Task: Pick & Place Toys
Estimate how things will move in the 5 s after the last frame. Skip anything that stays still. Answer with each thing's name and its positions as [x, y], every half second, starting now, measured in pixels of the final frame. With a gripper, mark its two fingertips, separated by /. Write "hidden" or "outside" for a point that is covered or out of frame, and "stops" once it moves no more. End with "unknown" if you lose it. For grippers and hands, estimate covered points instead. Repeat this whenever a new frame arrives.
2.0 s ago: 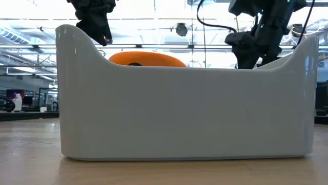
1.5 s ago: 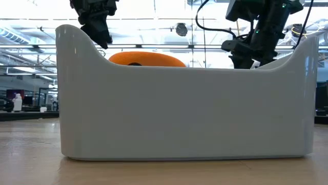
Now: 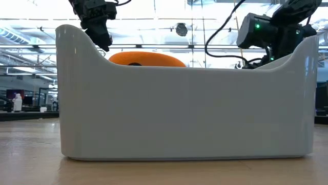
robot's left gripper: [110, 51]/[112, 46] [110, 52]/[112, 47] [110, 53]/[112, 48] [112, 51]/[115, 46] [112, 51]/[115, 45] [112, 51]/[115, 45] [113, 51]/[115, 45] [113, 50]/[116, 45] [147, 21]/[146, 11] outside outside
robot's right gripper: [251, 116]/[272, 119] [269, 119]/[288, 116] [256, 104]/[278, 106] [245, 113]/[265, 115] [250, 123]/[268, 122] [248, 122]/[266, 122] [249, 123]/[266, 122] [239, 101]/[255, 106] [211, 23]/[215, 46] outside/[209, 8] outside

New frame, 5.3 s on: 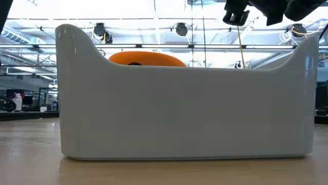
robot's left gripper: outside outside outside outside [168, 18]/[168, 14] [175, 54]/[176, 50] [179, 78]/[180, 74] [178, 90]/[181, 85] [175, 81]/[180, 71] [147, 31]/[152, 22] [110, 48]/[115, 43]
robot's right gripper: outside outside outside outside outside/[207, 7] outside/[205, 26] [203, 17]/[202, 41] stops

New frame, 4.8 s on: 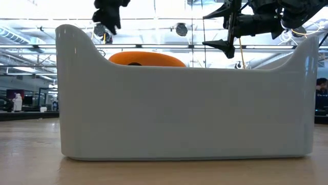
robot's left gripper: [117, 34]/[122, 28] [110, 76]/[116, 73] [110, 98]/[116, 97] [109, 106]/[116, 106] [111, 107]/[120, 107] [108, 114]/[116, 117] [107, 115]/[114, 116] [109, 115]/[113, 115] [117, 90]/[122, 88] [155, 20]/[156, 12] [176, 12]/[177, 2]
robot's right gripper: [203, 18]/[202, 42] [203, 18]/[202, 42] [202, 20]/[202, 43] [202, 24]/[203, 47] [202, 24]/[203, 47] [202, 24]/[203, 47] [202, 24]/[203, 47] [202, 24]/[203, 47] [202, 22]/[203, 46] [194, 5]/[191, 32] [186, 3]/[182, 30]

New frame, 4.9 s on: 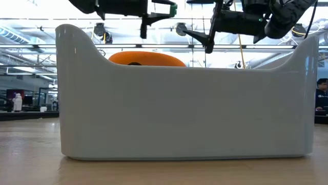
small green block: [173, 10] [183, 10] [190, 11] [189, 14] [189, 14] [184, 25] [179, 36] [173, 53] hidden hidden hidden
robot's left gripper: [172, 13]/[173, 3] [189, 12]/[190, 1] [191, 12]/[192, 1] [190, 15]/[192, 4] [190, 17]/outside [184, 24]/[186, 6] [167, 16]/outside outside outside outside outside
robot's right gripper: [186, 4]/[182, 30] [186, 3]/[183, 27] [186, 4]/[183, 23] [186, 9]/[184, 20] [186, 9]/[184, 19] [188, 8]/[186, 18] [181, 24]/[183, 32] [174, 54]/[177, 59] [180, 93]/[183, 95] [186, 100]/[189, 101] [186, 102]/[189, 102]

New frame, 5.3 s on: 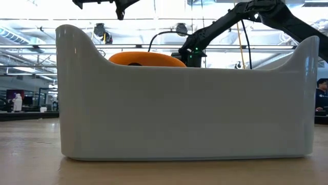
robot's left gripper: outside outside outside [134, 23]/[134, 7] [114, 46]/[114, 32] [78, 56]/[77, 40] [48, 38]/[51, 14] outside outside outside outside
robot's right gripper: [189, 107]/[192, 107] [190, 109]/[194, 109] [188, 104]/[193, 105] [177, 69]/[183, 73] [185, 55]/[189, 59] [201, 60]/[206, 67] [197, 29]/[199, 43] [214, 17]/[210, 40] [212, 19]/[209, 42] [207, 15]/[205, 38] [208, 16]/[205, 38]

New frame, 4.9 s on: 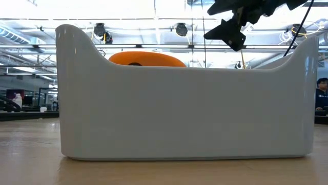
large purple die: hidden hidden hidden hidden hidden hidden hidden [2, 97] [16, 71] [72, 24] [170, 9]
robot's left gripper: outside outside outside outside outside outside outside outside outside [71, 17]/outside [152, 9]/outside
robot's right gripper: [207, 16]/[205, 38] [208, 17]/[205, 38] [203, 23]/[201, 42] [201, 25]/[200, 43] [201, 25]/[200, 43] [201, 25]/[200, 43] [201, 25]/[200, 43] [201, 25]/[200, 43] [201, 25]/[200, 43] [202, 21]/[200, 40] [224, 30]/[224, 44]

